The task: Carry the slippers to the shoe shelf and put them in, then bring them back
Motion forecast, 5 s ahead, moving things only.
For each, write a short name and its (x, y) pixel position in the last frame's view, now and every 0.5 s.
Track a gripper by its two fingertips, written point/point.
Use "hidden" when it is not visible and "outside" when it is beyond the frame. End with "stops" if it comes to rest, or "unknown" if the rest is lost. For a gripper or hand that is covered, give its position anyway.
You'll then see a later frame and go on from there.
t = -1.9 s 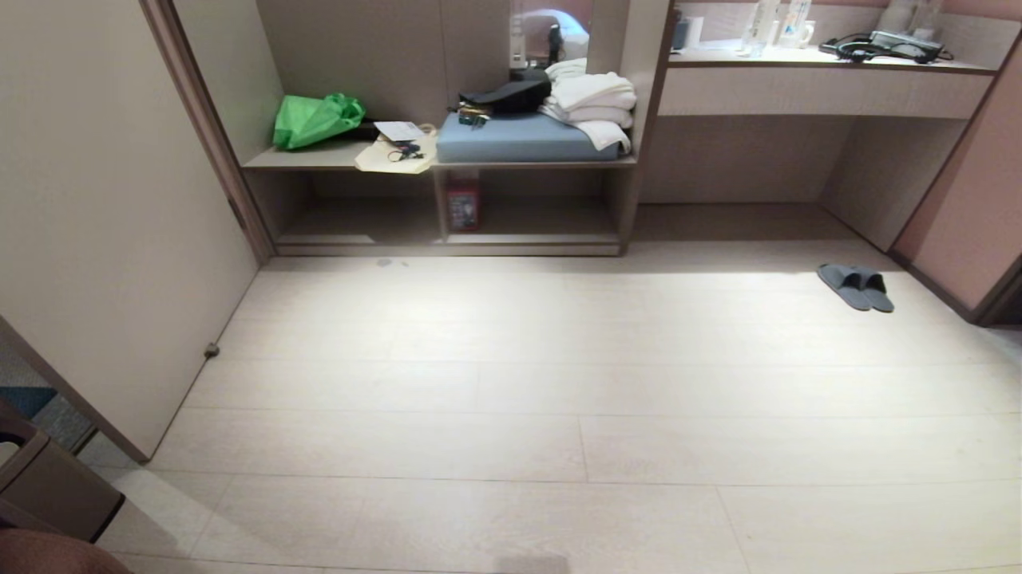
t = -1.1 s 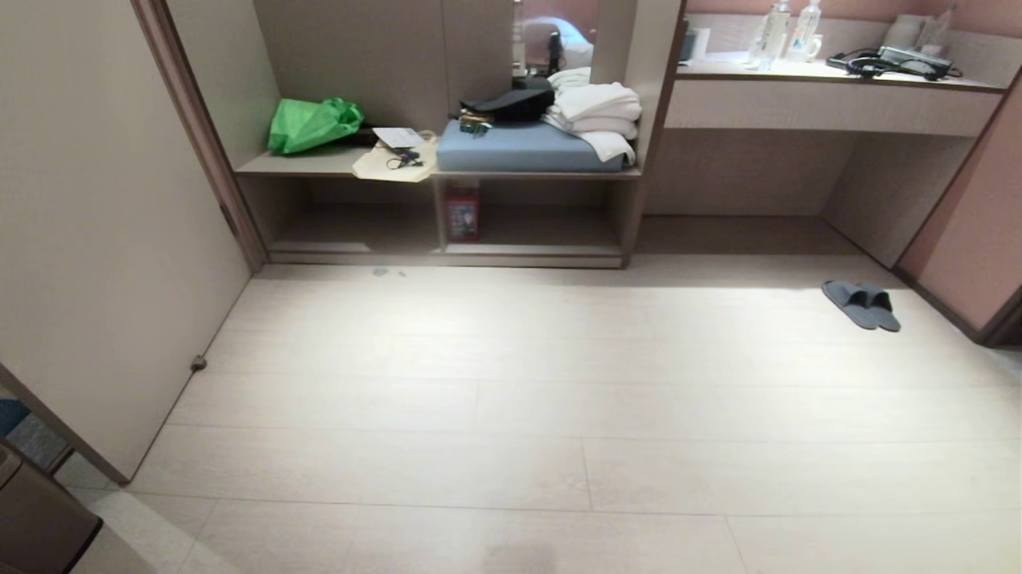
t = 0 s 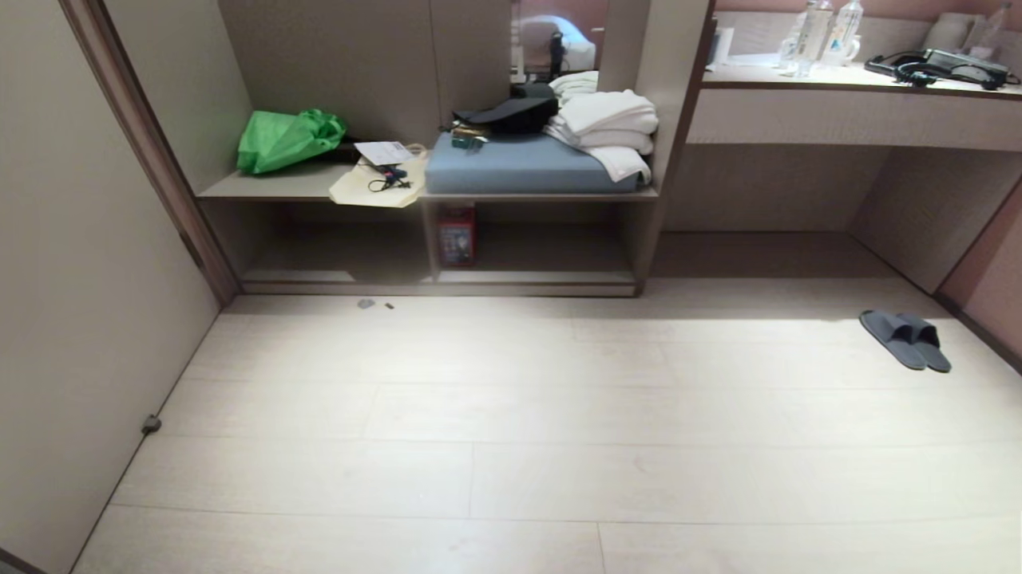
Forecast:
gray slipper: (893, 340) (913, 360) (937, 383) (961, 409) (984, 433) (1004, 457) (1019, 474) (1018, 476) (1004, 484) (985, 493) (956, 501)
gray slipper: (921, 343) (944, 363) (968, 386) (993, 411) (1008, 426) hidden hidden hidden hidden (1015, 485) (995, 502)

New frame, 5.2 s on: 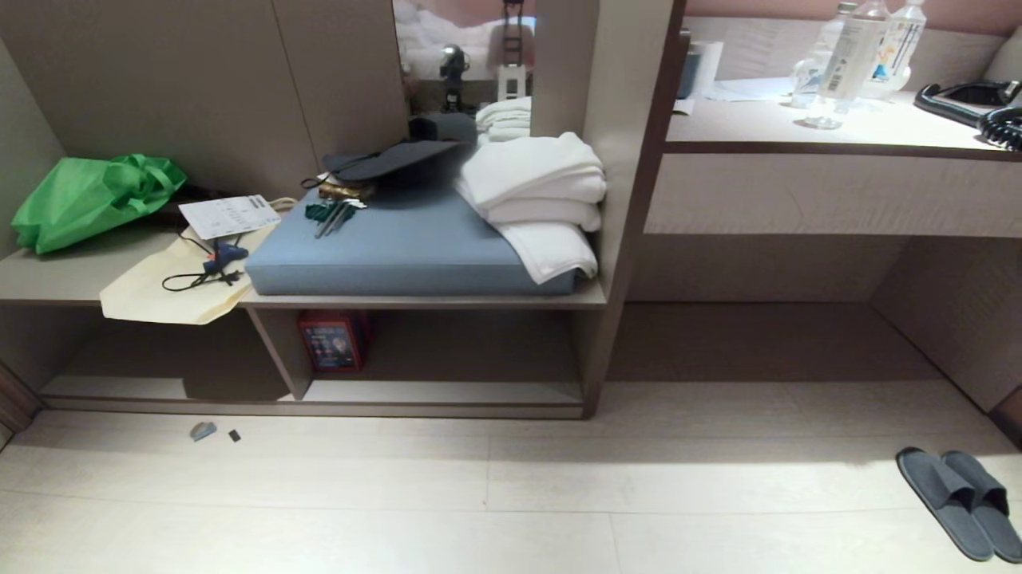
gray slipper: (944, 504) (912, 510) (878, 515) (844, 520) (804, 524) (764, 527) (732, 528) (726, 529) (727, 529) (724, 528) (709, 520)
gray slipper: (984, 505) (954, 513) (921, 519) (887, 525) (851, 530) (813, 533) (782, 535) (776, 537) (776, 537) (773, 536) (756, 526)

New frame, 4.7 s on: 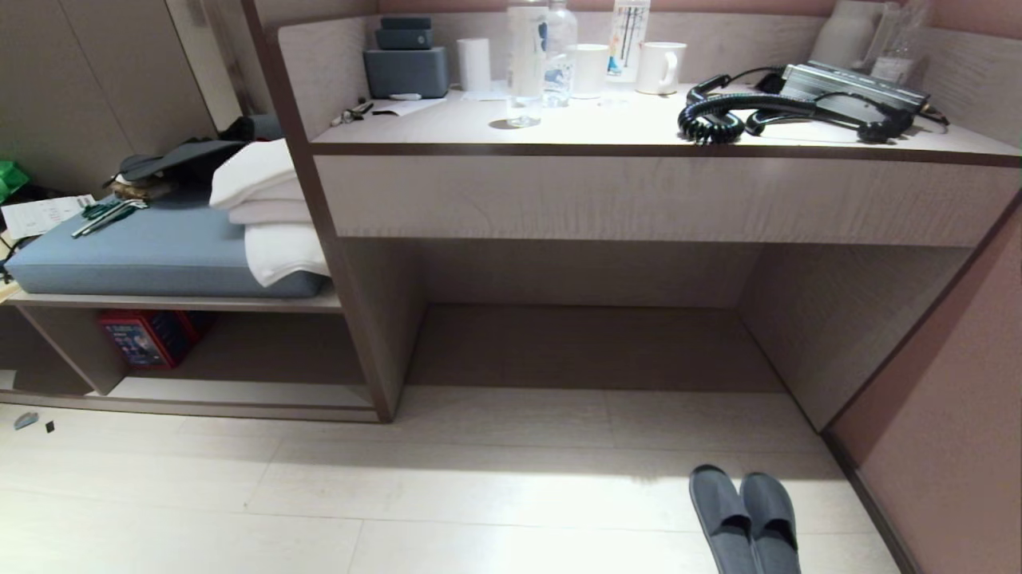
gray slipper: (722, 528) (697, 513) (672, 497) (676, 474) (679, 451) (684, 428) (692, 407) (701, 386) (713, 365) (730, 344) (751, 322)
gray slipper: (771, 536) (743, 517) (715, 497) (720, 475) (725, 452) (731, 430) (741, 408) (752, 387) (767, 366) (788, 346) (812, 325)

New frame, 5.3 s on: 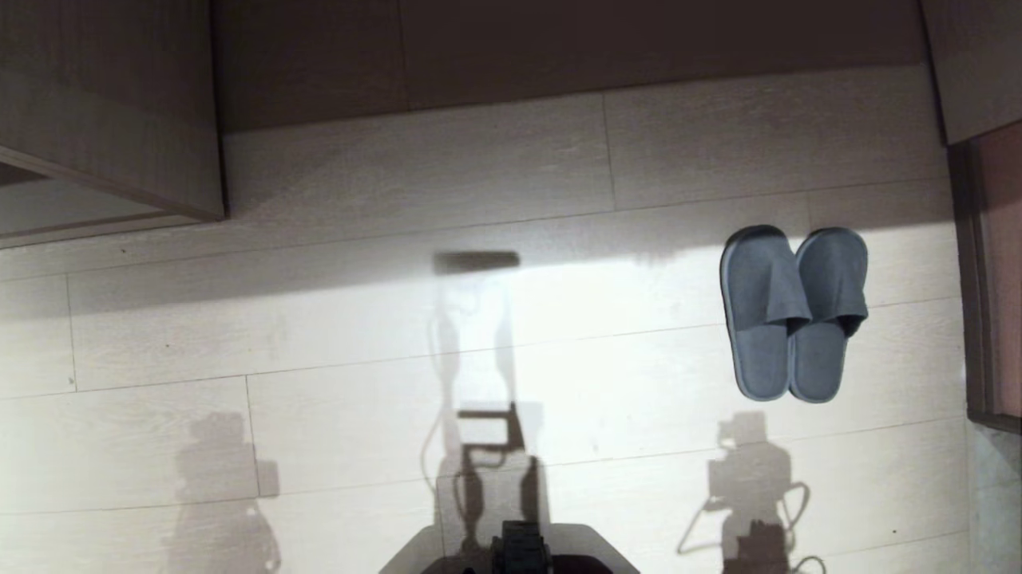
gray slipper: (762, 311) (791, 290) (827, 268) (832, 265) (832, 265) (832, 265) (832, 265) (832, 265) (832, 265) (829, 262) (821, 252)
gray slipper: (826, 314) (860, 294) (902, 273) (907, 269) (907, 269) (907, 269) (907, 269) (907, 269) (907, 269) (908, 264) (911, 248)
robot's right gripper: outside outside outside outside outside (929, 369)/(932, 369) (887, 359)/(927, 355) (880, 338)/(954, 328) (853, 319)/(932, 311) (827, 271)/(906, 264) (826, 243)/(911, 235)

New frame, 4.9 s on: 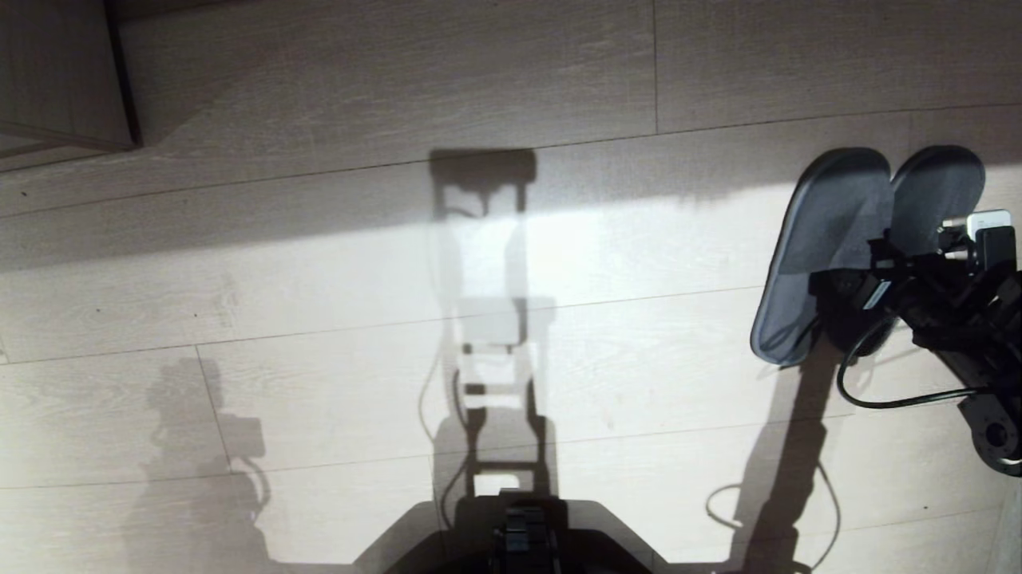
gray slipper: (821, 254) (824, 245) (827, 242) (829, 241) (832, 239) (894, 223) (963, 221) (1007, 265) (1017, 299) (1014, 411) (1005, 523)
gray slipper: (910, 249) (916, 240) (923, 233) (929, 227) (936, 220) (949, 181) (994, 175) (1019, 194) (1020, 227) (1020, 335) (1017, 445)
robot's right gripper: (826, 244)/(910, 236) (831, 232)/(918, 223) (838, 219)/(928, 210) (853, 223)/(894, 218) (865, 222)/(868, 221) (917, 184)/(920, 184) (981, 172)/(985, 171) outside outside outside outside

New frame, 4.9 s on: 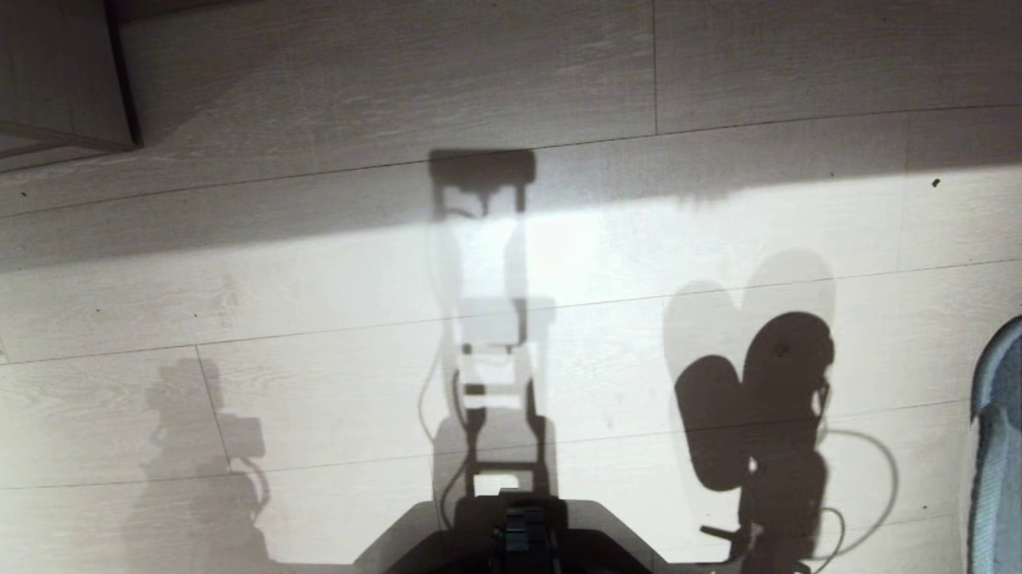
gray slipper: (1009, 518) (978, 551) (987, 560) (996, 566) stops
gray slipper: (1019, 438) (1010, 488) (1017, 518) (1020, 531) stops
robot's right gripper: outside (1020, 572)/outside outside outside stops

